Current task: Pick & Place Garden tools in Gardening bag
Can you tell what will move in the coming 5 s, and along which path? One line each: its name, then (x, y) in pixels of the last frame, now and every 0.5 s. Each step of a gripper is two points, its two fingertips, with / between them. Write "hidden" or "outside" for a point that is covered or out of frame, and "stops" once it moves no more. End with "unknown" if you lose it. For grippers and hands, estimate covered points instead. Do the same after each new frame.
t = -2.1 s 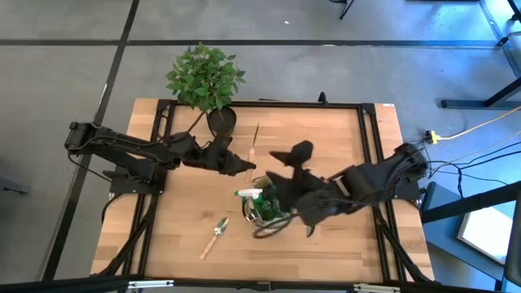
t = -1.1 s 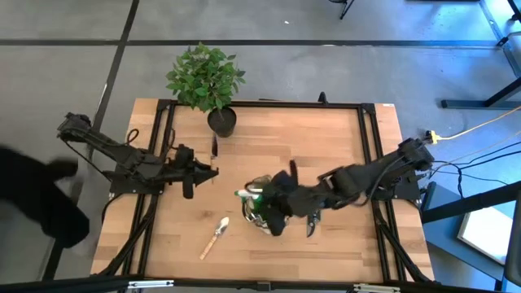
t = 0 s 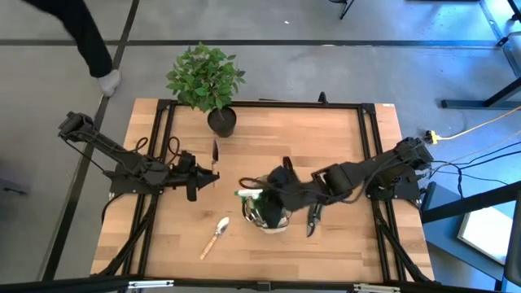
wooden-handled trowel: (215, 162) (214, 160) (214, 160) (214, 160) (217, 161) (233, 168) (247, 176) (254, 173) (256, 162) (258, 168) (265, 168)
canvas gardening bag: (266, 205) (266, 205) (266, 205) (266, 205) (267, 205) (269, 205) (270, 205) (271, 205) (271, 204) (278, 206) (281, 208)
green spray bottle: (260, 203) (260, 203) (260, 203) (260, 203) (261, 202) (264, 202) (265, 203) (265, 203) (265, 202) (269, 205) (274, 206)
robot's left gripper: (220, 175)/(220, 177) (220, 173)/(220, 175) (220, 173)/(220, 175) (220, 173)/(220, 175) (220, 173)/(221, 175) (239, 176)/(240, 178) (254, 188)/(254, 190) (257, 182)/(258, 184) (259, 171)/(259, 173) (260, 176)/(261, 179) (267, 177)/(268, 179)
robot's right gripper: (256, 203)/(260, 196) (273, 203)/(276, 199) (266, 211)/(269, 207) (270, 202)/(270, 202) (281, 199)/(281, 199) (289, 199)/(289, 199) (295, 197)/(295, 197) (299, 198)/(299, 198) (299, 199)/(299, 199) (297, 206)/(297, 206) (298, 200)/(298, 200)

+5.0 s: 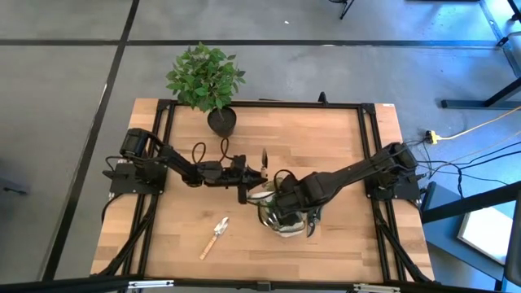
wooden-handled trowel: (265, 168) (265, 160) (255, 149) (245, 173) (264, 199) (277, 196) (287, 186) (297, 177) (296, 185) (292, 195) (288, 200)
robot's left gripper: (267, 177)/(268, 179) (269, 169)/(269, 171) (262, 157)/(262, 159) (249, 187)/(247, 189) (264, 210)/(263, 213) (295, 210)/(294, 212) (301, 193)/(300, 195) (301, 191)/(301, 193) (300, 198)/(300, 199) (296, 211)/(294, 213) (289, 216)/(287, 218)
robot's right gripper: (298, 200)/(298, 200) (301, 191)/(301, 191) (304, 187)/(304, 187) (299, 205)/(299, 204) (317, 217)/(319, 215) (323, 236)/(327, 228) (317, 237)/(322, 230) (327, 213)/(331, 204) (317, 219)/(315, 214) (316, 196)/(313, 194) (305, 187)/(299, 180)

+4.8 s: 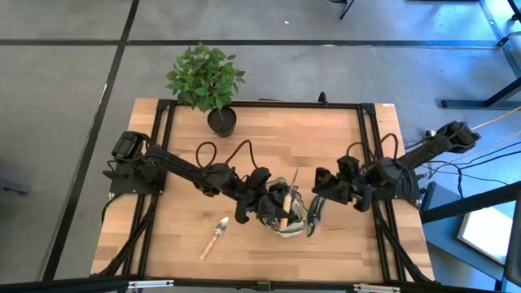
wooden-handled trowel: (289, 199) (286, 201) (285, 203) (285, 203) (284, 203) (291, 207) (302, 214) (301, 218) (299, 219) (296, 220) (296, 223)
robot's left gripper: (291, 214)/(288, 216) (287, 218)/(284, 219) (286, 221)/(283, 222) (285, 221)/(283, 222) (285, 221)/(282, 223) (292, 214)/(285, 218) (291, 206)/(291, 210) (289, 194)/(289, 196) (287, 188)/(287, 189) (287, 188)/(286, 190) (286, 192)/(286, 194)
robot's right gripper: (318, 194)/(312, 190) (307, 178)/(296, 167) (301, 183)/(287, 174) (294, 194)/(282, 184) (288, 190)/(288, 189) (291, 193)/(291, 193) (306, 204)/(306, 204) (301, 211)/(301, 211) (299, 210)/(299, 210) (295, 219)/(295, 219) (293, 220)/(293, 220)

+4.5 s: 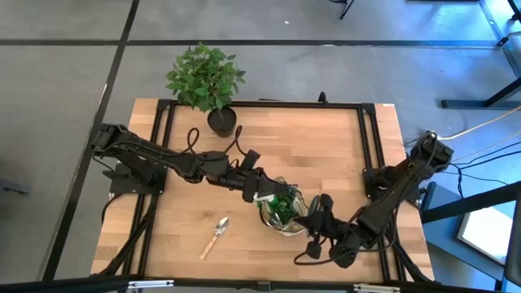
wooden-handled trowel: (296, 220) (296, 223) (295, 226) (295, 230) (289, 226) (283, 223) (279, 222) (280, 225) (281, 228) stops
robot's left gripper: (287, 188)/(286, 190) (286, 192)/(286, 194) (285, 195)/(285, 196) (285, 195)/(285, 196) (285, 196)/(285, 197) (282, 203)/(282, 205) (280, 210)/(280, 211) stops
robot's right gripper: (295, 219)/(295, 219) (293, 220)/(293, 220) (294, 221)/(294, 221) (295, 231)/(295, 231) (291, 228)/(291, 228) (280, 213)/(280, 213) (277, 219)/(277, 219) (277, 225)/(277, 225) (279, 226)/(279, 226) (278, 236)/(278, 229) (278, 232)/(279, 220)

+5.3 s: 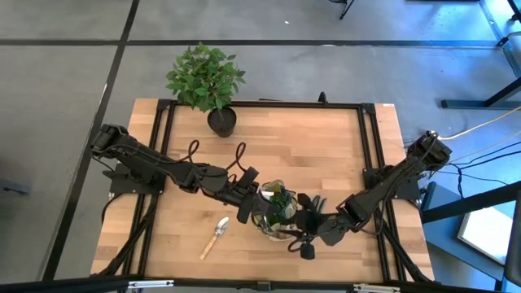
robot's left gripper: (280, 211)/(280, 211) (280, 210)/(280, 211) (279, 211)/(279, 211) (279, 211)/(279, 211) (279, 211)/(279, 212) (279, 211)/(279, 212) (279, 212)/(279, 212) (279, 212)/(279, 213) (279, 212)/(279, 213) (284, 194)/(284, 194) (283, 184)/(283, 185)
robot's right gripper: (280, 231)/(280, 224) (280, 225)/(280, 225) (282, 220)/(282, 220) (285, 228)/(285, 228) (285, 231)/(285, 231) (281, 236)/(281, 236) (280, 233)/(280, 233) (280, 234)/(280, 233) (279, 238)/(279, 223) (292, 205)/(297, 183) (315, 200)/(326, 194)

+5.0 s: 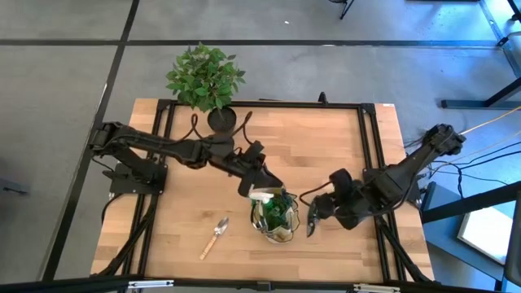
dark pruning shears: (314, 215) (314, 215) (314, 215) (314, 215) (314, 215) (317, 219) (317, 218) (317, 216) (320, 214) (324, 212) (328, 209)
robot's left gripper: (283, 184)/(282, 185) (278, 188)/(277, 189) (275, 192)/(274, 193) stops
robot's right gripper: (316, 201)/(327, 196) (317, 216)/(331, 217) (318, 210)/(332, 213) (320, 203)/(332, 208) (322, 203)/(329, 206) (324, 204)/(326, 204) (321, 200)/(323, 200) (323, 199)/(325, 199) (323, 200)/(325, 201) (327, 199)/(328, 200) (332, 193)/(334, 194)

